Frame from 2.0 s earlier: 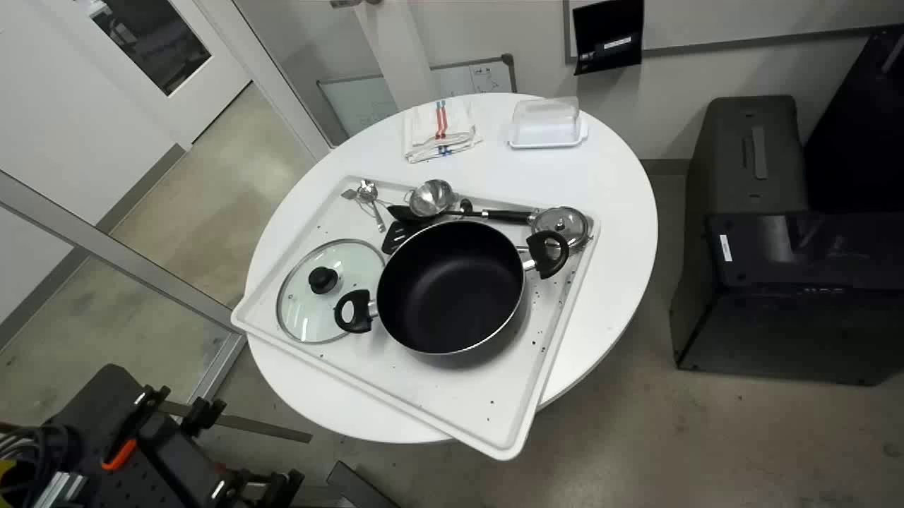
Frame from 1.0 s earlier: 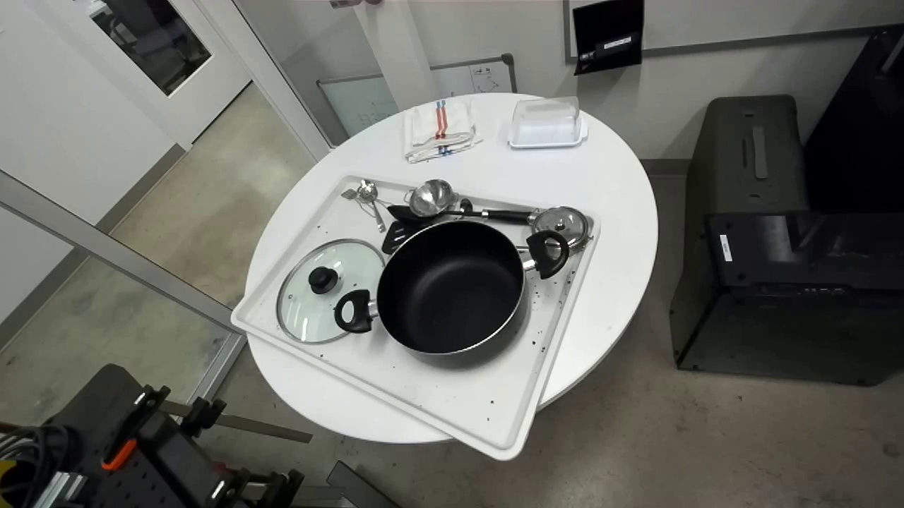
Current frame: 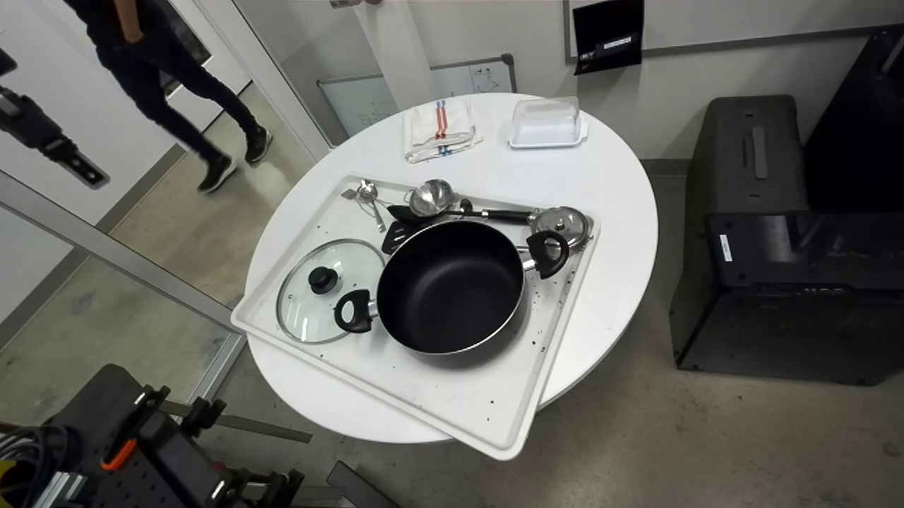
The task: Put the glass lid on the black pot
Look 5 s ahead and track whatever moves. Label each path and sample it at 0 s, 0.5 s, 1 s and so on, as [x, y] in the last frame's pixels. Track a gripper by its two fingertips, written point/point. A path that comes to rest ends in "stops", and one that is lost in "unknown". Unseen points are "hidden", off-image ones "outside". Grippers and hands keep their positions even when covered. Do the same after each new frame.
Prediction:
glass lid with black knob: [331, 291] [331, 291] [331, 291] [331, 291] [331, 291] [331, 291] [331, 291] [332, 292] [330, 294] [321, 282] [308, 260]
gripper: [104, 184]/[91, 175] [183, 228]/[167, 219] [247, 251]/[225, 240] [284, 261]/[261, 250] [313, 259]/[288, 251] [330, 270]/[304, 262] [336, 280]/[310, 273] [333, 289]/[315, 283] [329, 290]/[314, 285] [316, 284]/[301, 280] [287, 258]/[272, 253]

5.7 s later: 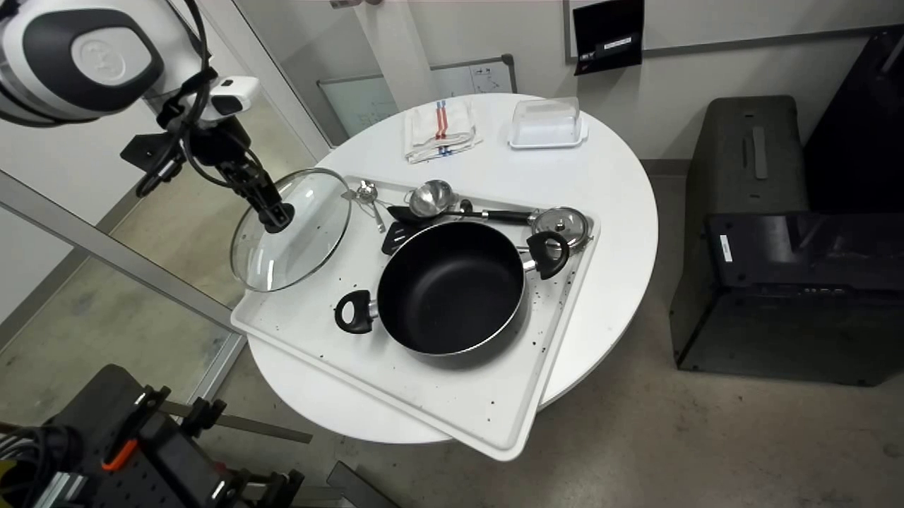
glass lid with black knob: [291, 230] [333, 221] [370, 229] [397, 247] [413, 254] [428, 260] [440, 266] [443, 271] stops
gripper: [283, 224]/[269, 217] [324, 215]/[312, 203] [358, 223]/[349, 206] [384, 243]/[379, 223] [410, 255]/[406, 233] [423, 257]/[421, 235] [429, 264]/[428, 243] [431, 269]/[431, 247] stops

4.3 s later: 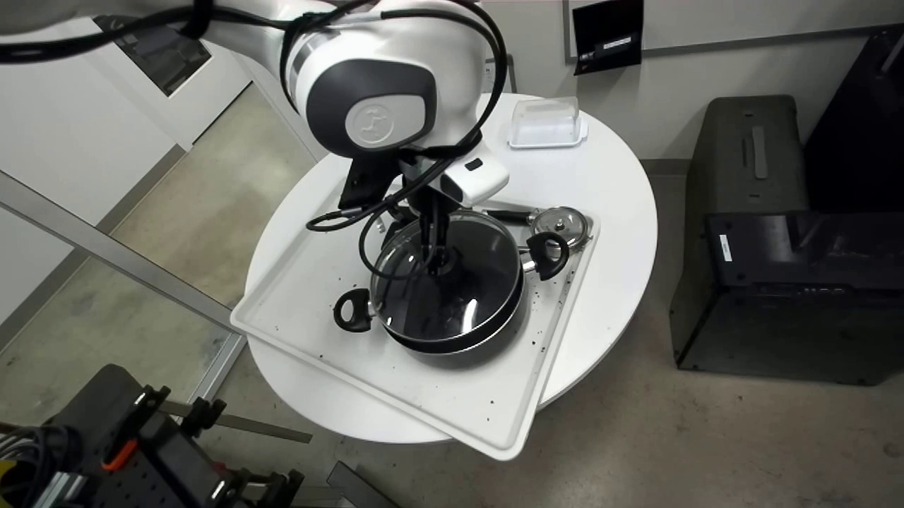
glass lid with black knob: [445, 275] [445, 276] [446, 279] [446, 281] [444, 282] [434, 289] [435, 290] [435, 292] stops
gripper: [433, 273]/[434, 250] [432, 274]/[434, 251] [433, 275]/[435, 252] [433, 277]/[437, 253] [429, 279]/[434, 255] [419, 286]/[425, 262] [419, 287]/[424, 263] [420, 287]/[425, 263] [422, 289]/[426, 264] [422, 296]/[425, 270] [420, 303]/[422, 277]

